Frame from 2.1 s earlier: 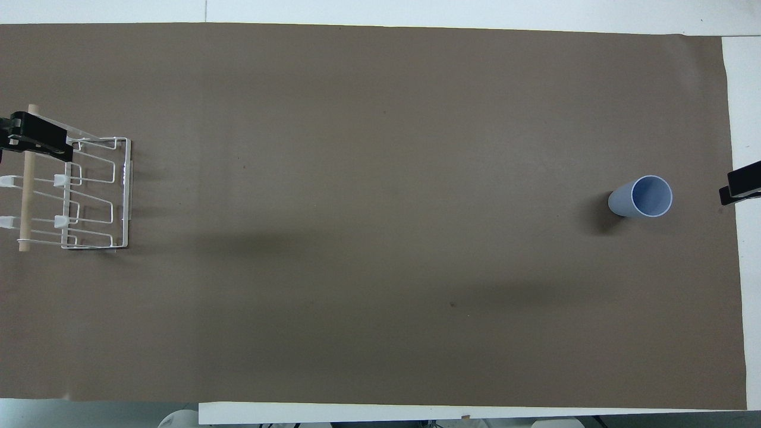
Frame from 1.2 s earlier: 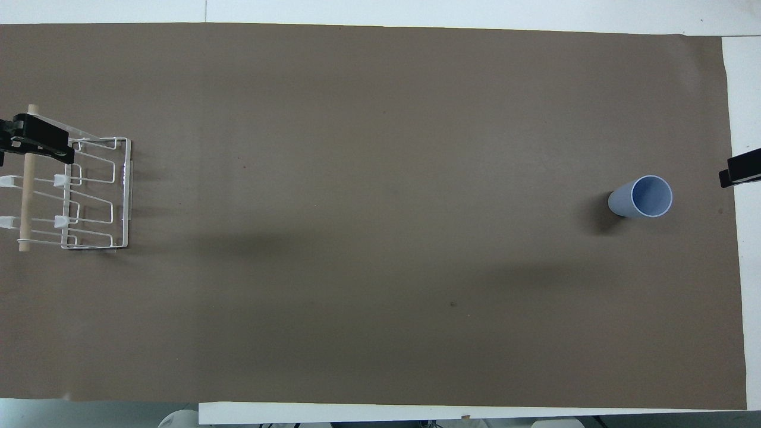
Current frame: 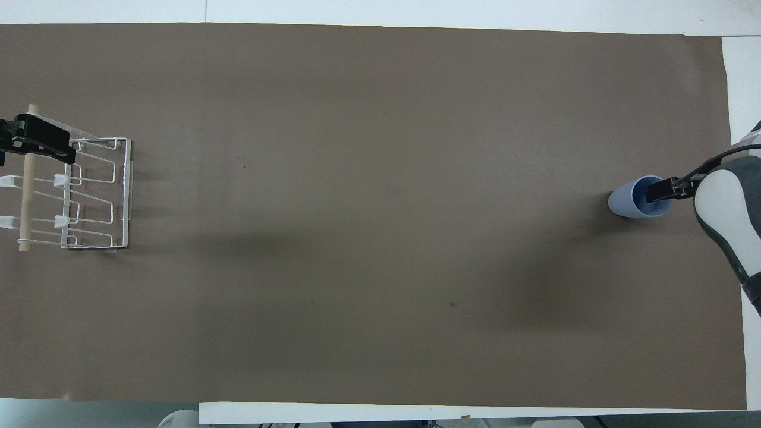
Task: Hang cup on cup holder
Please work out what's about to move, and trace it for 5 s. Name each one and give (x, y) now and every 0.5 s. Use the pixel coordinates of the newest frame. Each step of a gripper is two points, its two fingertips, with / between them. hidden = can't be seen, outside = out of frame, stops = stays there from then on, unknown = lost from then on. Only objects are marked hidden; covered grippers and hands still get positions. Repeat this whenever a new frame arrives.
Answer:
blue plastic cup: (641, 197) (641, 197) (641, 198) (636, 201) (581, 186) (488, 175) (400, 176) (347, 180) (338, 185) (340, 189) (336, 194)
robot's left gripper: (66, 155)/outside (65, 154)/outside (65, 153)/outside (71, 162)/(6, 170) (91, 169)/(35, 203) (170, 150)/(139, 207) (245, 139)/(236, 204) (309, 149)/(310, 212) (339, 154)/(347, 214) (342, 163)/(348, 216) (345, 169)/(345, 219)
robot's right gripper: (693, 195)/(649, 198) (677, 198)/(641, 202) (664, 202)/(651, 205) (660, 201)/(658, 202) (597, 189)/(596, 189) (494, 184)/(493, 184) (422, 184)/(420, 183) (373, 192)/(372, 191) (366, 195)/(364, 194) stops

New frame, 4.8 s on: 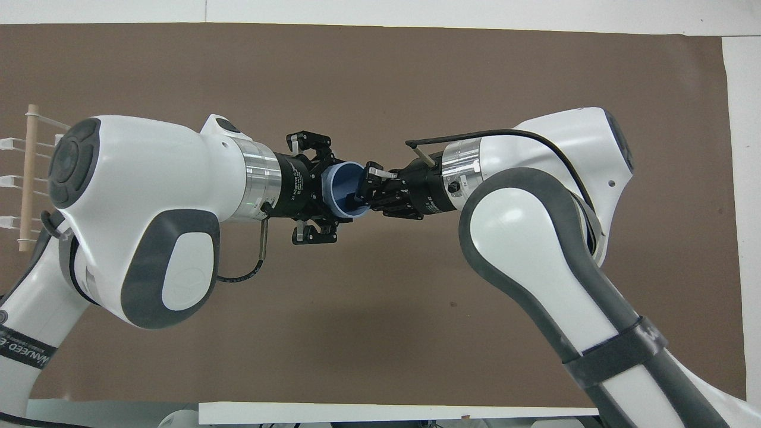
blue plastic cup: (339, 190) (333, 199) hidden hidden (78, 143) (38, 125) (41, 129) (80, 143) (81, 149) stops
robot's left gripper: (343, 165)/(346, 215) (332, 172)/(328, 220) (247, 187)/(235, 231) (149, 179)/(131, 215) (89, 131)/(76, 172) (40, 111)/(28, 153) (42, 115)/(31, 155) (46, 108)/(36, 155) (15, 84)/(13, 139) outside (32, 103)/outside
robot's right gripper: (363, 201)/(360, 199) (383, 200)/(359, 182) (536, 181)/(496, 162) (678, 193)/(621, 185) outside/(703, 188) outside/(710, 194) outside/(710, 198) outside/(719, 201) stops

